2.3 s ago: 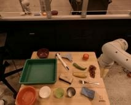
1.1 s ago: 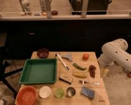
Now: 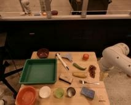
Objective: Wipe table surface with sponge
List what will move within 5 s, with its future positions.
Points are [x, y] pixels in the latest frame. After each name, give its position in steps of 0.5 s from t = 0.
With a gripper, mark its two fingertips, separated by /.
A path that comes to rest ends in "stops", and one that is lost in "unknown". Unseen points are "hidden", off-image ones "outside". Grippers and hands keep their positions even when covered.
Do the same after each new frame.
robot's right gripper: [101, 79]/[97, 64] [98, 90]/[96, 74] [95, 95]/[96, 79] [95, 95]/[96, 79] [93, 99]/[94, 83] [91, 100]/[94, 85] [92, 101]/[94, 86] [93, 102]/[95, 87] [92, 103]/[94, 88] [91, 101]/[93, 90] [92, 96]/[92, 94]

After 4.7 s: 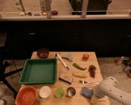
blue sponge: [88, 93] [88, 93] [88, 93] [88, 94] [90, 95] [93, 96] [92, 95] [89, 97] [92, 98] [93, 97] [91, 95]
robot's right gripper: [91, 99]/[92, 92] [92, 96]/[93, 95] [93, 95]/[93, 94] [93, 96]/[93, 95] [96, 97]/[96, 96] [99, 97]/[98, 96] [98, 95]/[98, 94] [94, 97]/[93, 96] [96, 99]/[96, 98] [100, 97]/[100, 96] [97, 94]/[97, 93]

